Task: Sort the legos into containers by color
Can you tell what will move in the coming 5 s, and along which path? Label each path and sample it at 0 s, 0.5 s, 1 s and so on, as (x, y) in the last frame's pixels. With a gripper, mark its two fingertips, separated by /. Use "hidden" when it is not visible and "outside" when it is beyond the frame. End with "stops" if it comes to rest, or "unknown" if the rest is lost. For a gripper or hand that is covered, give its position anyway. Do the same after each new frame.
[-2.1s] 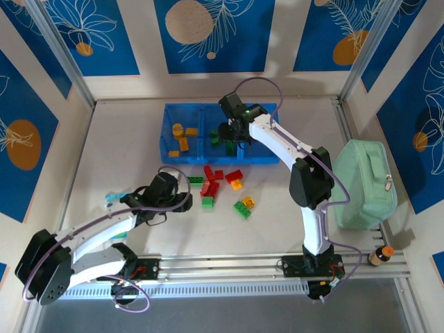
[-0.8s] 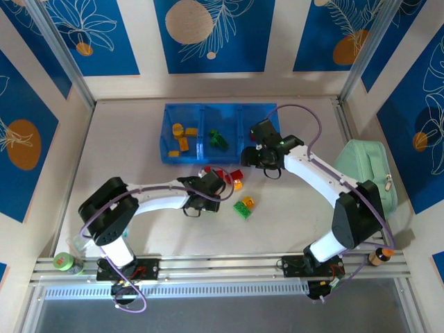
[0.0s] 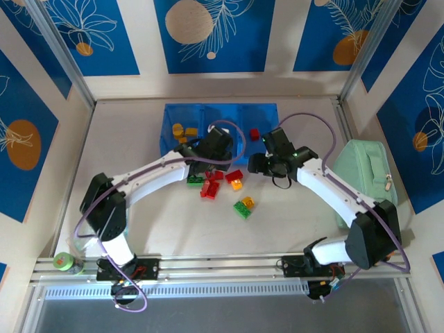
long green brick: (242, 210) (242, 210) (242, 210) (242, 210) (242, 210) hidden hidden (224, 135) (219, 138) (214, 142) (210, 144)
robot's left gripper: (215, 156)/(225, 159) (215, 127)/(228, 129) (203, 141)/(219, 145) (188, 160)/(204, 163) (179, 174)/(195, 176) (176, 178)/(191, 179) (173, 185)/(188, 186) (167, 199)/(182, 199) (167, 198)/(182, 198) (172, 188)/(188, 187) (179, 181)/(195, 180)
robot's right gripper: (254, 166)/(270, 168) (260, 169)/(277, 171) (254, 183)/(270, 183) (239, 208)/(255, 204) (239, 215)/(254, 211) (244, 215)/(250, 213) (231, 194)/(238, 192) (225, 151)/(231, 151) (218, 135)/(234, 134) (235, 158)/(252, 157) (247, 172)/(262, 172)

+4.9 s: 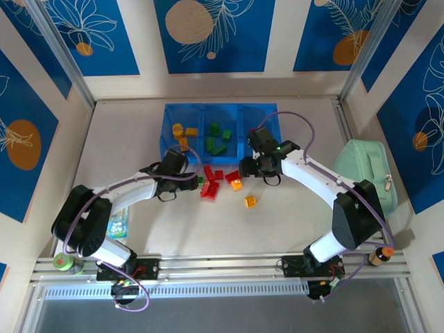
robot's left gripper: (177, 183)/(193, 182) (186, 181)/(200, 179) (192, 177)/(203, 176) (186, 181)/(194, 180) (181, 177)/(194, 176) (187, 174)/(201, 175) (189, 176)/(201, 178) (195, 181)/(201, 182) (199, 167)/(205, 168) (209, 139)/(223, 142) (190, 165)/(205, 169)
robot's right gripper: (245, 171)/(261, 170) (251, 172)/(266, 172) (252, 172)/(267, 173) (253, 174)/(267, 175) (253, 175)/(268, 176) (255, 177)/(270, 178) stops

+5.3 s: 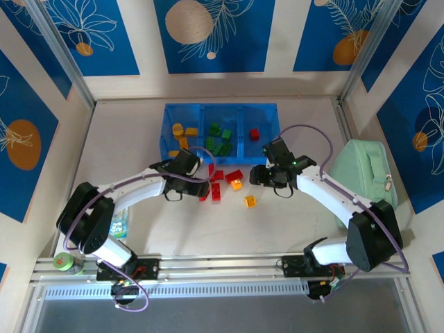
long red brick: (204, 193) (206, 184) (210, 170) (235, 139) (247, 138) (257, 143) (261, 144) (261, 144) (261, 144) hidden hidden
yellow square brick: (250, 201) (250, 201) (250, 201) (250, 201) (250, 201) (250, 201) (250, 201) (250, 201) (240, 189) hidden (191, 151)
robot's left gripper: (190, 186)/(204, 190) (199, 192)/(210, 195) (204, 186)/(209, 187) (231, 146)/(236, 147) (246, 135)/(254, 138) (234, 140)/(249, 146) (208, 144)/(225, 151) (184, 172)/(201, 175) (174, 186)/(190, 189) (161, 198)/(178, 198) (160, 203)/(177, 202)
robot's right gripper: (255, 179)/(269, 180) (255, 178)/(269, 180) (262, 175)/(275, 177) (275, 178)/(287, 183) (275, 180)/(287, 184) (268, 182)/(281, 186) (246, 195)/(262, 194) (246, 201)/(257, 198) (230, 175)/(237, 174) (195, 139)/(202, 138) (181, 131)/(198, 128)

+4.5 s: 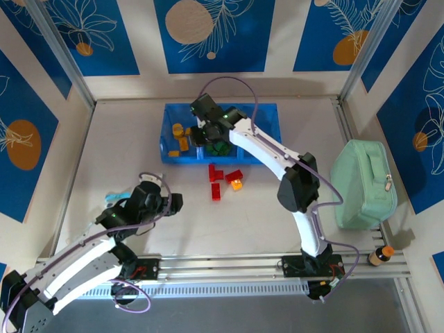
long red brick: (234, 176) (234, 176) (234, 176) (234, 176) (234, 176) (234, 178) (238, 178) (252, 179) stops
robot's left gripper: (161, 197)/(178, 197) (160, 203)/(177, 202) (171, 204)/(188, 205) (181, 199)/(197, 201) stops
robot's right gripper: (197, 141)/(204, 139) (180, 131)/(197, 128) (208, 142)/(225, 139) (234, 175)/(248, 173) (230, 178)/(246, 175) (227, 177)/(244, 173) (229, 177)/(245, 175) (247, 178)/(264, 178) (248, 180)/(267, 179) (249, 180)/(262, 179) (249, 180)/(262, 179)

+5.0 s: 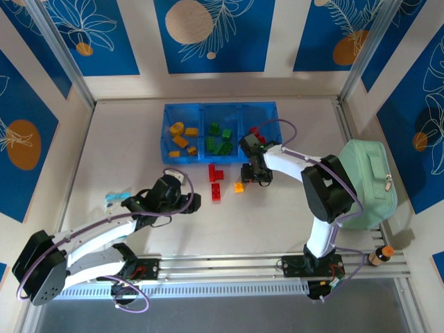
long red brick: (253, 177) hidden (263, 148) stops
long red brick: (216, 191) (216, 191) (216, 191) (216, 191) hidden hidden (257, 136) hidden (248, 144) stops
robot's left gripper: (181, 197)/(198, 199) (181, 197)/(198, 199) (187, 196)/(203, 199) (204, 195)/(220, 198) (213, 193)/(223, 195) (224, 186)/(231, 188) (248, 143)/(254, 145) (245, 128)/(260, 133) (213, 156)/(229, 160) (204, 169)/(218, 171) (206, 174)/(214, 175)
robot's right gripper: (249, 180)/(262, 179) (253, 145)/(267, 145) (253, 136)/(272, 136) (258, 144)/(278, 145) (266, 155)/(285, 158) (273, 159)/(291, 163) (279, 166)/(297, 171) (282, 168)/(299, 174) (277, 171)/(294, 176) (273, 173)/(289, 177) (273, 173)/(289, 177)

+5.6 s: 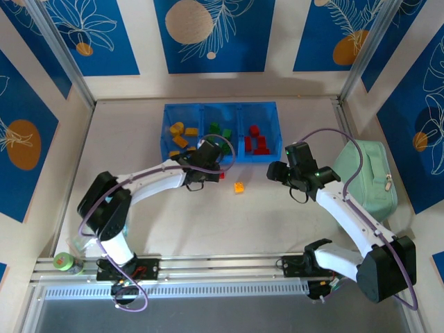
long red brick: hidden (241, 136) (258, 128) (257, 126) (257, 126) (257, 126) hidden hidden hidden hidden (257, 126)
small red square brick: (220, 174) (220, 174) (220, 174) (220, 174) hidden hidden hidden hidden hidden hidden (267, 145)
robot's left gripper: (209, 171)/(215, 172) (236, 143)/(241, 144) (254, 133)/(259, 135) (237, 137)/(252, 142) (213, 167)/(229, 172) (212, 172)/(227, 175) (216, 172)/(222, 173) (226, 162)/(232, 163) (249, 133)/(255, 135) (247, 124)/(262, 129) (221, 138)/(238, 144)
robot's right gripper: (273, 172)/(289, 176) (279, 170)/(294, 176) (280, 171)/(296, 176) (281, 172)/(296, 177) (270, 176)/(286, 181) (269, 175)/(286, 179) (270, 174)/(287, 178) (278, 173)/(295, 179) (282, 175)/(298, 180) (282, 175)/(299, 181) (267, 184)/(284, 187)

